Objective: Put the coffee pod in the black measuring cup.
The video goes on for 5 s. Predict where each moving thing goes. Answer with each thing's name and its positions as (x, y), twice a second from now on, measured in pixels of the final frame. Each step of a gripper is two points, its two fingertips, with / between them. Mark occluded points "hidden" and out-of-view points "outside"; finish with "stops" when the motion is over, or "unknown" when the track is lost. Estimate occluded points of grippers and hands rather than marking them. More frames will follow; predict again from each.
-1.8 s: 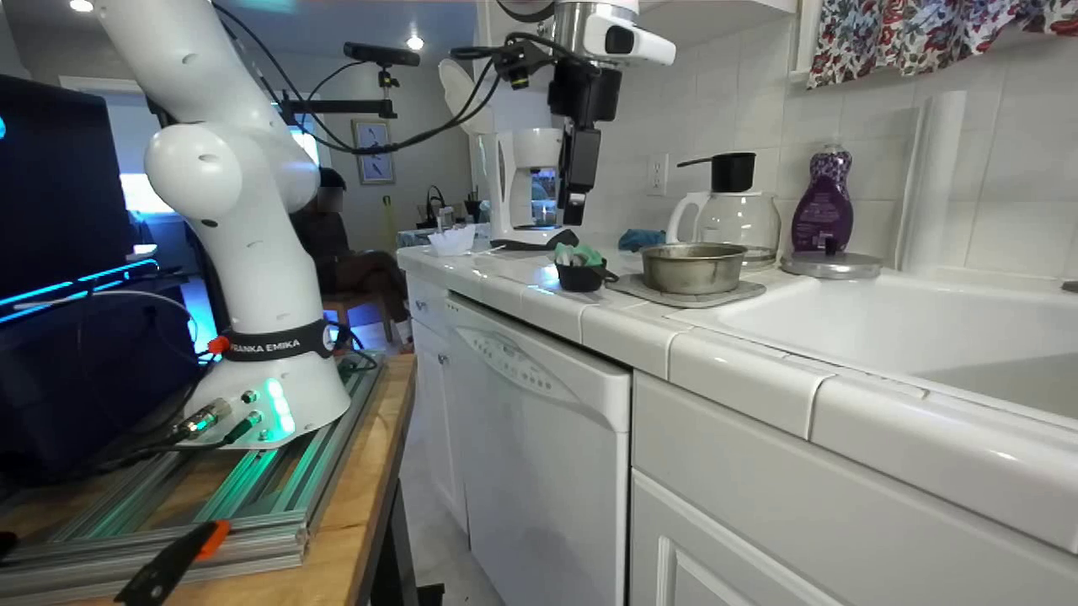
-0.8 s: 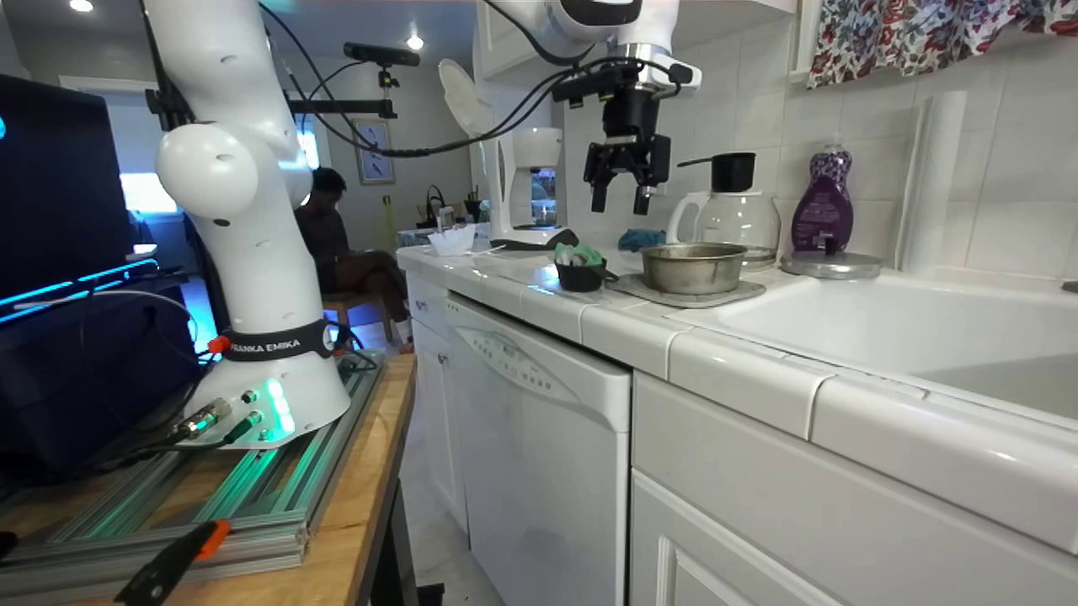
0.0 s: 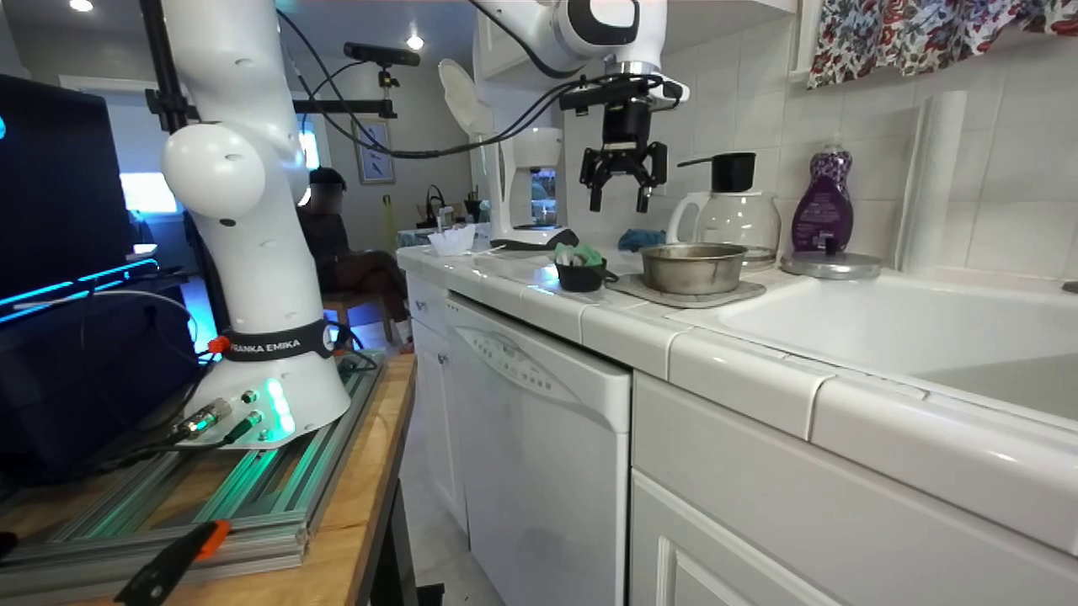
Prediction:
gripper: (641, 212)/(598, 212) (637, 223)/(594, 223) (655, 222)/(613, 230) (680, 216)/(642, 230) (693, 215)/(656, 229) (692, 215)/(656, 229) (707, 216)/(670, 231) (710, 217)/(673, 232) (702, 216)/(669, 229) (717, 221)/(686, 232) (723, 224)/(694, 233)

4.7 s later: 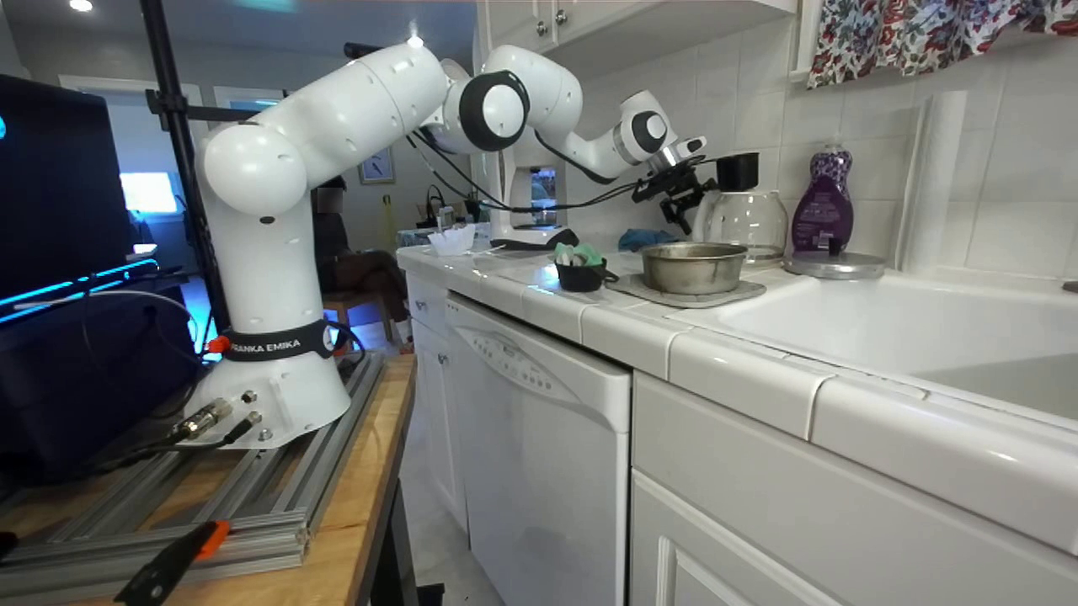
white coffee pod: hidden hidden hidden hidden (669, 228) (669, 223) (670, 218) (671, 210) (671, 198) (672, 186) (675, 154)
gripper: (721, 221)/(690, 232) (723, 225)/(695, 234) (720, 231)/(704, 236) (706, 230)/(690, 234) (676, 212)/(661, 218) (679, 198)/(664, 207) (683, 209)/(668, 217) (687, 206)/(672, 215) (690, 200)/(675, 214) (684, 178)/(669, 195) (687, 138)/(675, 157)

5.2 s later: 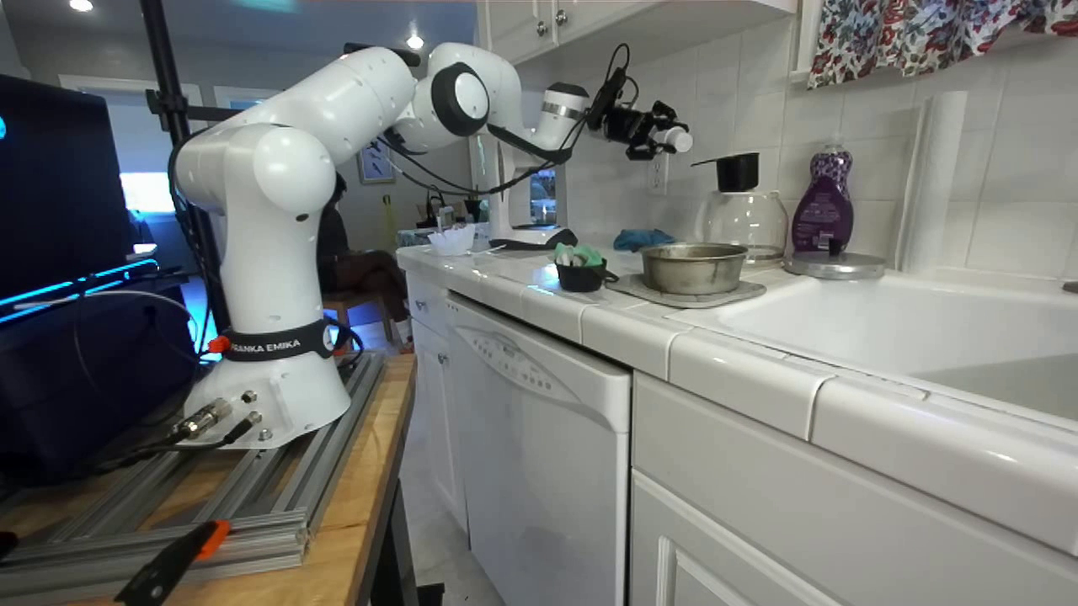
white coffee pod: (677, 140) (676, 131) (679, 129) (685, 128) (693, 124) (705, 124) (720, 126) (723, 129) (717, 131) stops
gripper: (686, 127)/(675, 146) (684, 116)/(673, 137) (689, 112)/(680, 135) (693, 113)/(683, 136) (703, 106)/(694, 131) (709, 107)/(702, 133) (730, 112)/(724, 137) (734, 116)/(727, 140) (723, 116)/(719, 139) stops

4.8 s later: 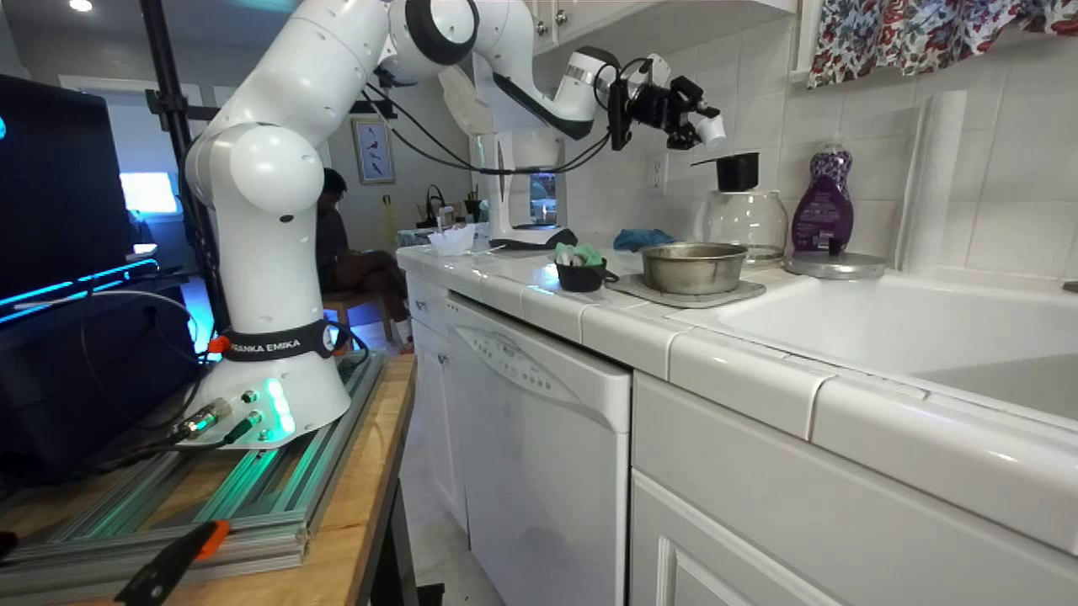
white coffee pod: (709, 128) (711, 130) (714, 130) (705, 129) (682, 128) (668, 126) (656, 135) (643, 153) (659, 154) (676, 149) (683, 147)
gripper: (716, 113)/(713, 137) (717, 115)/(714, 140) (719, 115)/(716, 139) (716, 113)/(713, 137) (682, 113)/(684, 135) (669, 105)/(674, 128) (659, 107)/(662, 132) (646, 134)/(647, 157) (662, 138)/(658, 159) (686, 132)/(678, 152) (687, 133)/(678, 153)

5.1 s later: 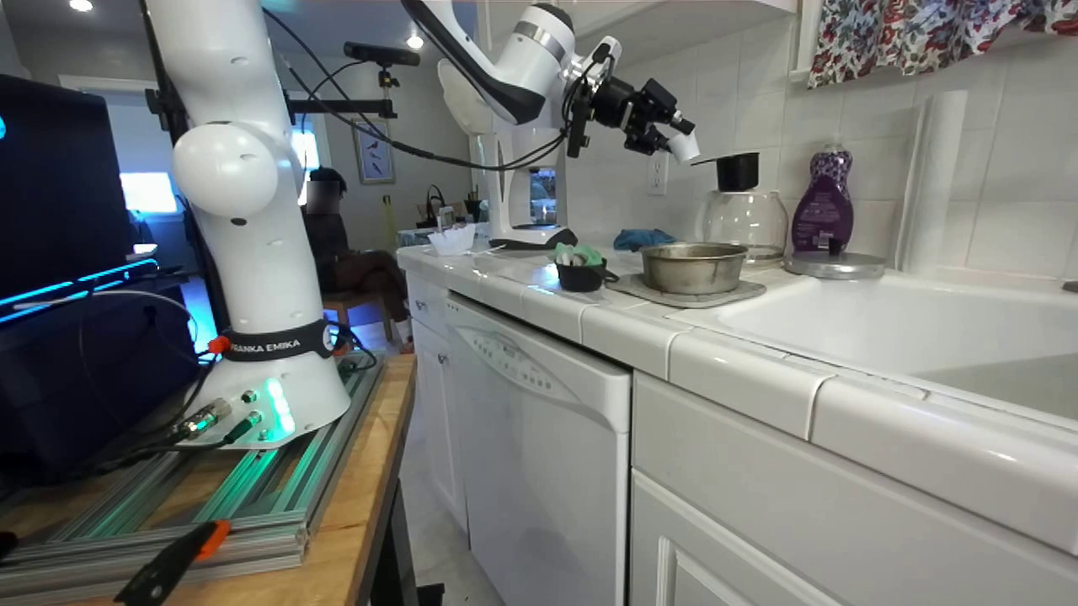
white coffee pod: (684, 146) (701, 139) (715, 130) (729, 132) (735, 140) (736, 148) (734, 157) hidden hidden hidden hidden
gripper: (691, 131)/(681, 150) (708, 123)/(697, 140) (721, 113)/(710, 127) (737, 116)/(724, 128) (745, 123)/(730, 133) (744, 137)/(729, 146) (743, 148)/(728, 157) (747, 151)/(729, 160) (751, 145)/(721, 163) (750, 150)/(732, 160) (747, 154)/(746, 155)

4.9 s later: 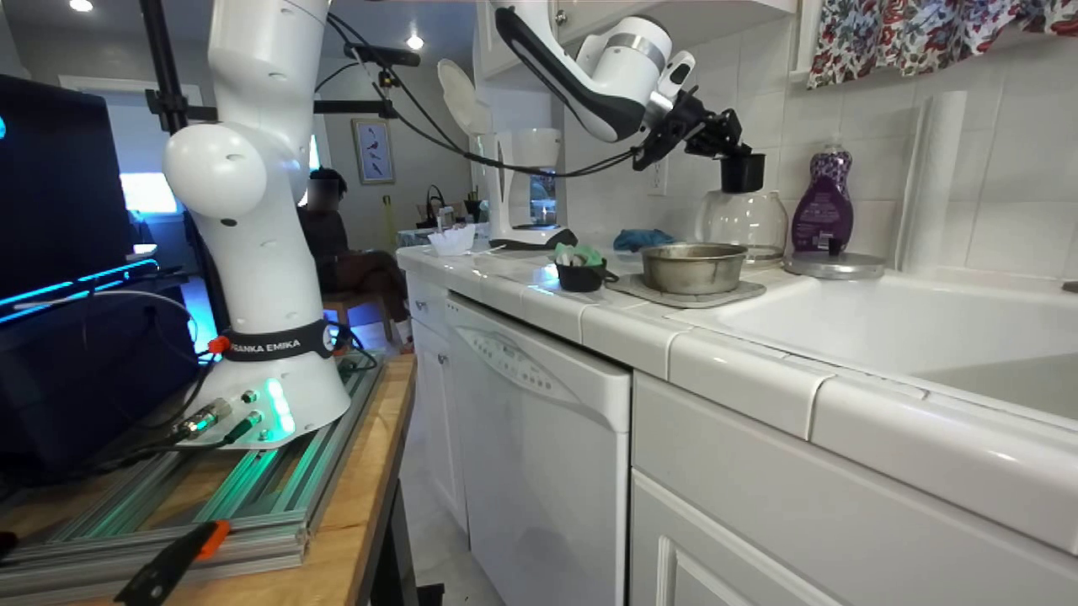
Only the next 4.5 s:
gripper: (748, 154)/(742, 157) (750, 152)/(750, 152) (751, 159)/(750, 159) (750, 161)/(750, 161) (747, 161)/(747, 161) (743, 161)/(743, 161) (739, 161)/(739, 161) (738, 163)/(737, 163) (732, 169)/(732, 169) (723, 178)/(723, 178)

